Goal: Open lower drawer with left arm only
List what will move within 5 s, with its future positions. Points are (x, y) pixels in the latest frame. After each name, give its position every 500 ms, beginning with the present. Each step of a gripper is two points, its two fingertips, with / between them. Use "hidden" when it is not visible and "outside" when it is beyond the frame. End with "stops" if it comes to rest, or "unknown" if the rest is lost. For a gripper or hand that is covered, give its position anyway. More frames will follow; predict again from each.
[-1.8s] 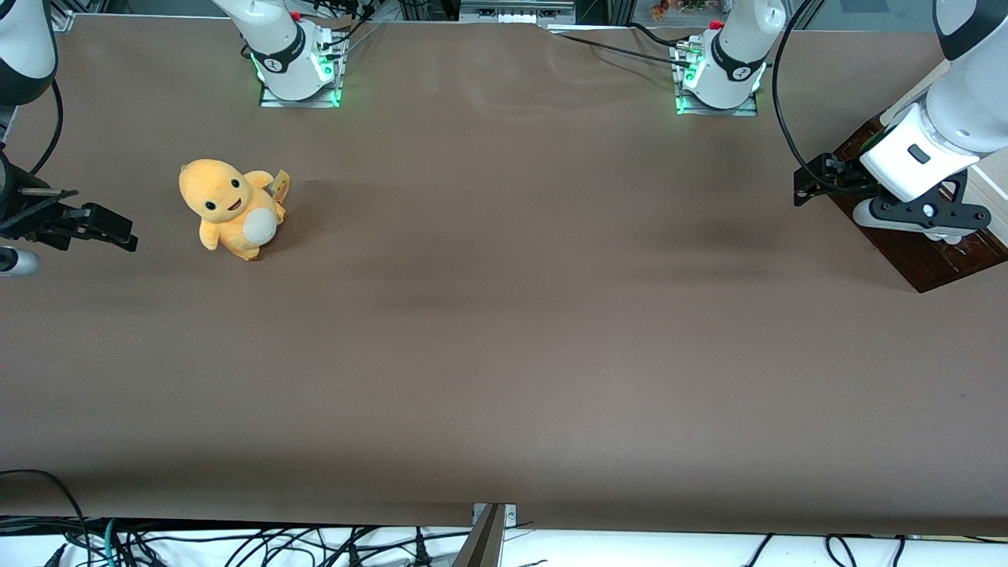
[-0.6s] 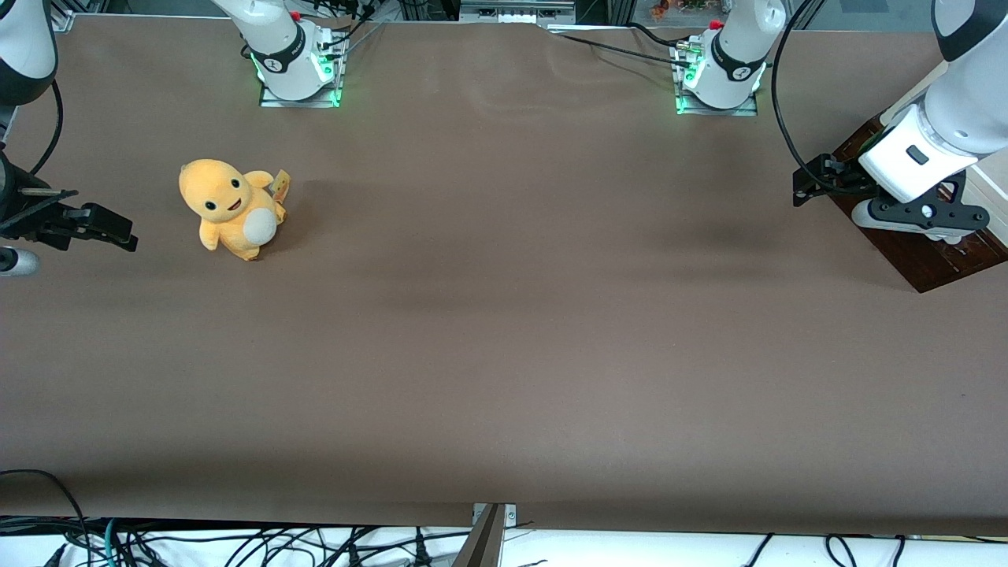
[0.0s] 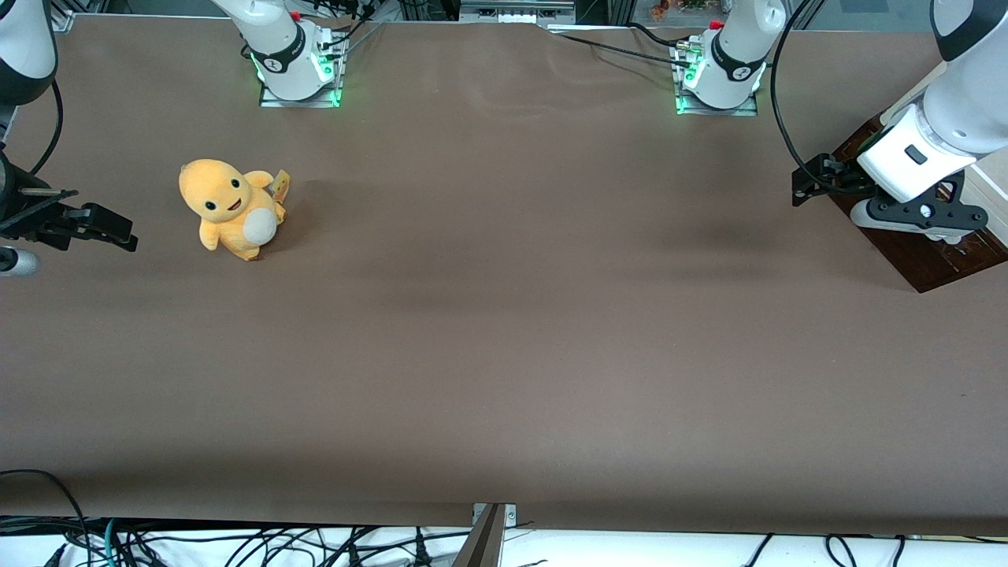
gripper: (796, 201)/(857, 207) (786, 202)/(846, 208) (796, 211)/(857, 211) (807, 222)/(867, 207) (800, 233)/(847, 217) (857, 217)/(895, 200) (879, 209)/(910, 192) (898, 203)/(917, 193) (904, 201)/(912, 196) stops

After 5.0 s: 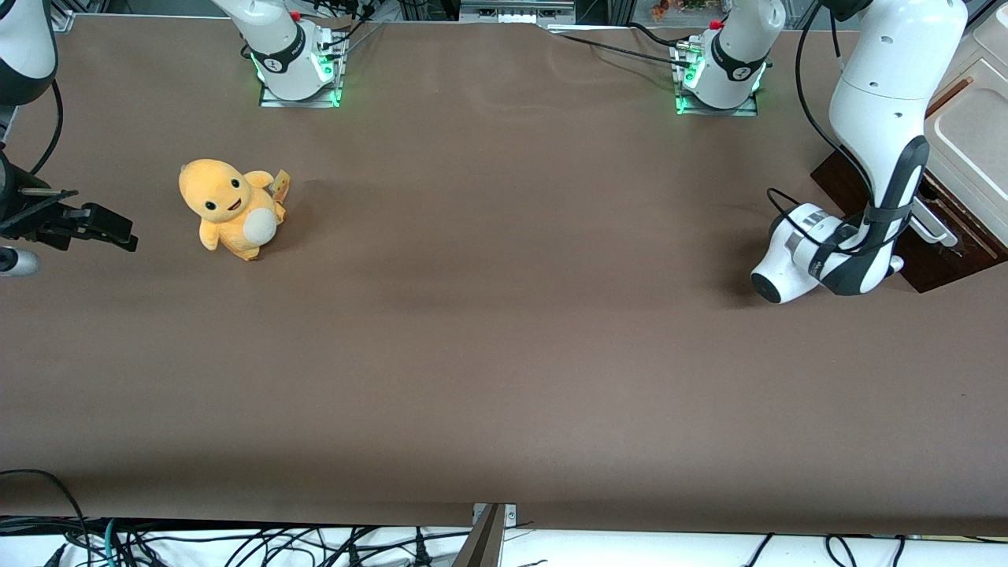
wooden lower drawer with metal handle: (959, 187) (948, 192) (939, 196) (931, 199) (923, 202) (920, 203) (918, 204) (916, 205) stops
gripper: (901, 203)/(908, 199) (892, 208)/(899, 204) (881, 215)/(888, 211) (876, 218)/(882, 214) (870, 218)/(876, 214) (865, 219)/(872, 214) (863, 220)/(870, 216) (862, 220)/(868, 216) (861, 220)/(868, 216) (856, 219)/(862, 215) (841, 218)/(859, 207)

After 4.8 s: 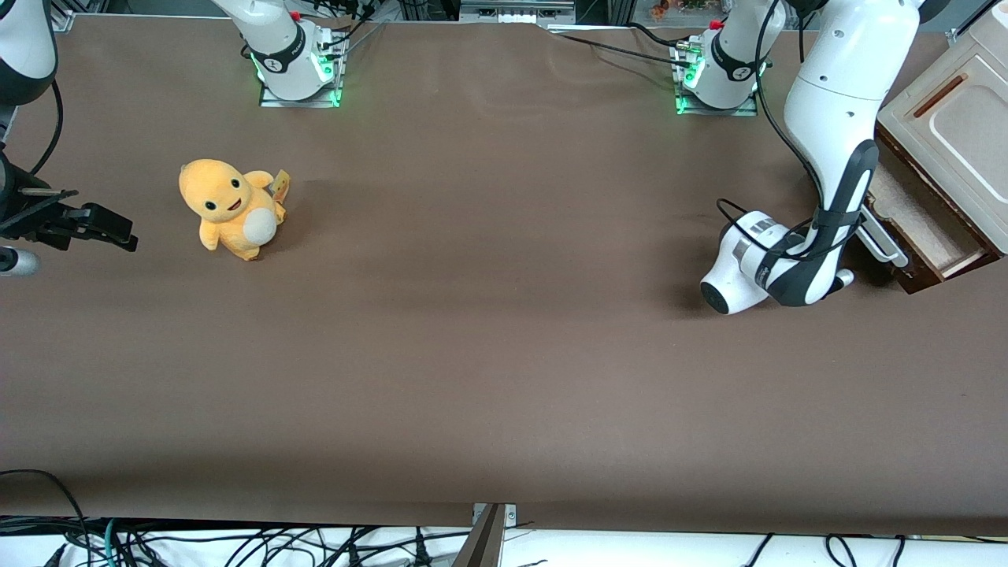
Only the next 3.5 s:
gripper: (854, 219)/(861, 214) (832, 223)/(862, 205) (803, 230)/(844, 211) (777, 234)/(832, 215) (759, 215)/(823, 209) (780, 238)/(842, 241) (794, 217)/(855, 220) (794, 216)/(855, 219)

